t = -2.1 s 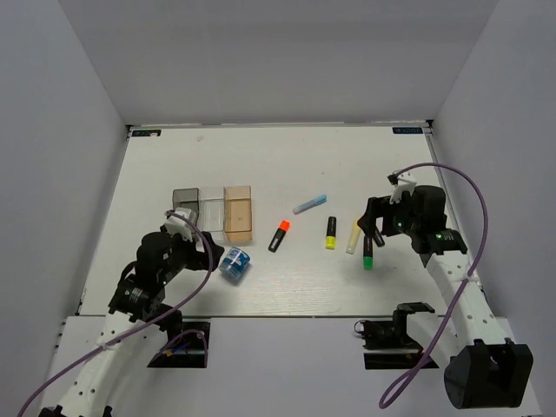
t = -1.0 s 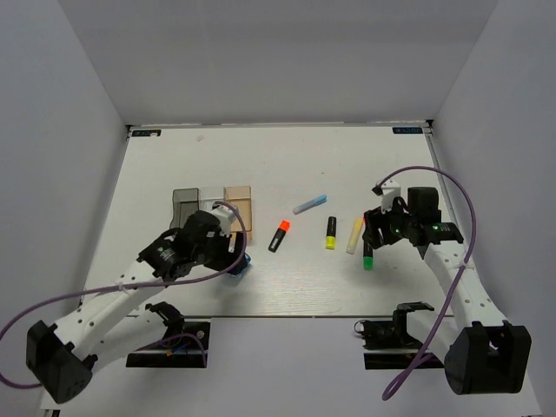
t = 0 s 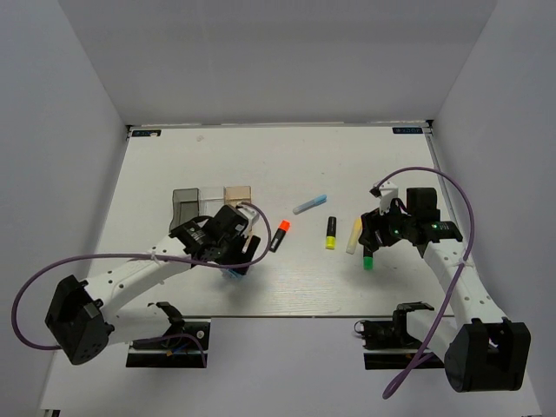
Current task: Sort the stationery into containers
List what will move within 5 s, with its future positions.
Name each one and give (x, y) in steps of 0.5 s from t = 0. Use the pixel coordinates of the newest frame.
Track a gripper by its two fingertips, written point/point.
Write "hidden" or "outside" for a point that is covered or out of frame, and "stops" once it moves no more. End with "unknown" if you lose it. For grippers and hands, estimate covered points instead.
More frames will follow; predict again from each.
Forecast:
blue labelled jar: (235, 262) hidden hidden hidden (183, 217) (184, 218) (185, 219) (185, 219) (185, 219) hidden hidden
orange-capped black highlighter: (279, 235) (279, 235) (279, 235) (279, 235) (279, 235) (279, 235) (279, 235) (279, 235) (279, 235) (279, 235) (272, 225)
robot's left gripper: (225, 255)/(247, 267) (224, 263)/(244, 274) (226, 261)/(245, 272) (184, 210)/(208, 210) (171, 217)/(193, 214) (173, 220)/(194, 218) (176, 218)/(190, 216) (251, 205)/(270, 212) (272, 230)/(291, 239) (273, 236)/(282, 240) (275, 235)/(282, 238)

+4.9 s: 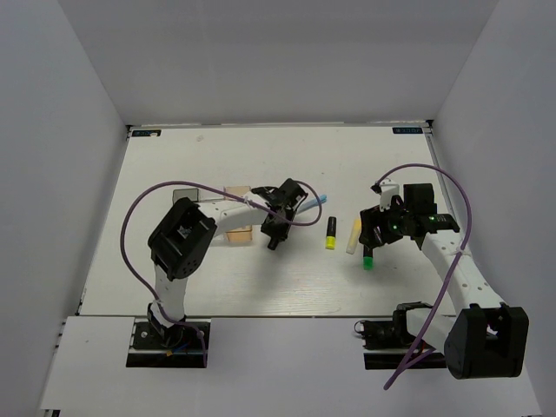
orange-capped black highlighter: (278, 235) (250, 193) (213, 200) (216, 212) hidden (216, 212) stops
pink-capped black highlighter: hidden (374, 231) (374, 231) (374, 231) (374, 231) (372, 229) (331, 198) (247, 199) (215, 204) (210, 216) (207, 223)
robot's left gripper: (274, 236)/(281, 239) (245, 195)/(253, 196) (205, 202)/(215, 202) (214, 206)/(214, 206) (227, 242)/(245, 248) (220, 253)/(239, 262) (201, 247)/(221, 253) (168, 239)/(191, 238) (164, 239)/(188, 237) (169, 239)/(188, 238) (242, 234)/(255, 239)
robot's right gripper: (361, 239)/(382, 230) (366, 237)/(375, 233) (361, 240)/(378, 232) (367, 234)/(378, 230) (370, 233)/(379, 230) (373, 229)/(379, 228) (322, 198)/(326, 195) (225, 197)/(229, 195) (210, 207)/(215, 206) (202, 202)/(208, 201) (303, 171)/(305, 171)

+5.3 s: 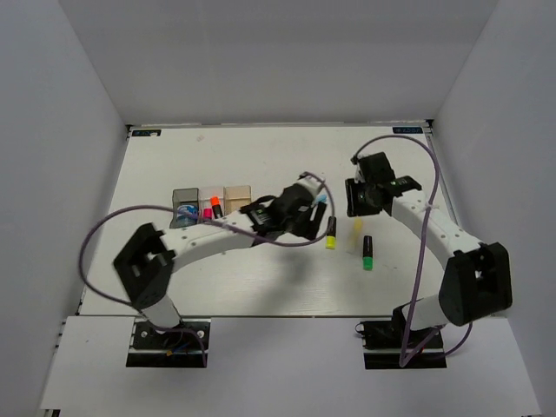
yellow-capped black highlighter: (331, 233) (331, 233) (326, 230) (307, 234) hidden hidden (213, 216) (215, 224) stops
green-capped black highlighter: (367, 253) (367, 253) (367, 253) (367, 253) (367, 253) (367, 253) (367, 253) (367, 253) (367, 253) (368, 252) (326, 218)
robot's left gripper: (296, 218)/(317, 228) (315, 230)/(334, 234) (318, 232)/(335, 235) (307, 233)/(315, 235) (274, 224)/(283, 226) (213, 205)/(222, 204) (205, 214)/(215, 213) (213, 199)/(213, 199) (197, 242)/(221, 243) (194, 257)/(218, 258) (190, 253)/(215, 254)
robot's right gripper: (349, 213)/(358, 212) (368, 222)/(377, 223) (370, 219)/(379, 221) (369, 219)/(378, 221) (361, 221)/(375, 225) (358, 222)/(372, 226) (357, 231)/(370, 233) (363, 240)/(377, 242) (363, 256)/(376, 256) (367, 257)/(373, 256) (345, 231)/(351, 229)

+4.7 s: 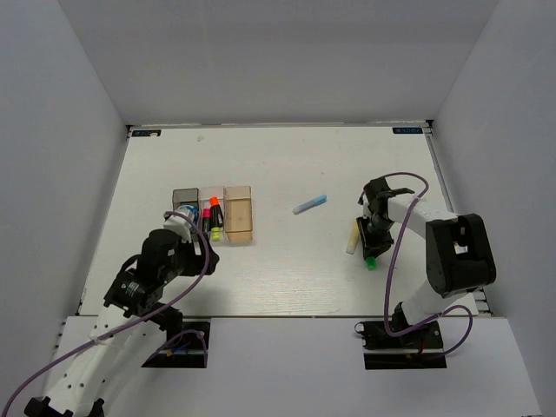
green-capped black highlighter: (368, 252) (302, 199) (226, 196) (208, 200) (206, 211) stops
pale yellow stick pen: (354, 235) (351, 235) (350, 235) hidden hidden (350, 235) (350, 235) (350, 235) (351, 235) (353, 236) (325, 232)
robot's left gripper: (193, 255)/(217, 256) (187, 251)/(211, 252) (173, 247)/(198, 245) (172, 247)/(196, 245) (172, 247)/(197, 245) (197, 246)/(197, 246) (227, 237)/(248, 246) (227, 239)/(248, 250) (228, 239)/(248, 250) (227, 238)/(248, 250) (223, 236)/(244, 248)
robot's right gripper: (366, 256)/(373, 256) (309, 202)/(314, 200) (220, 206)/(223, 204) (203, 206)/(207, 203) (203, 206)/(211, 201) (228, 177)/(229, 176) (329, 222)/(339, 220) (346, 228)/(359, 226) (349, 229)/(361, 230) (353, 233)/(355, 233) (322, 221)/(327, 222)

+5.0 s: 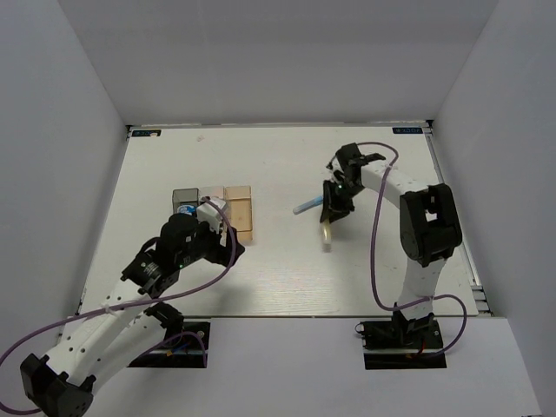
pale yellow stick pen: (327, 233) (249, 200) (235, 199) (240, 207) (244, 216) stops
light blue stick pen: (310, 204) (310, 204) (310, 204) (310, 204) (310, 204) (310, 204) (310, 204) hidden hidden (235, 207) (234, 211)
robot's left gripper: (223, 236)/(244, 248) (208, 230)/(232, 239) (204, 229)/(229, 237) (227, 235)/(227, 235) (265, 200)/(286, 213) (296, 189)/(313, 200) (300, 203)/(311, 210) (299, 203)/(302, 205) (253, 183)/(257, 184) (236, 204)/(239, 204) (225, 209)/(245, 211)
robot's right gripper: (322, 221)/(326, 222) (243, 195)/(247, 194) (229, 193)/(235, 191) (245, 188)/(245, 188) (332, 234)/(337, 231) (349, 231)/(349, 231) (349, 232)/(349, 232) (341, 236)/(356, 229) (347, 236)/(347, 236) (347, 238)/(347, 238) (345, 239)/(351, 237)

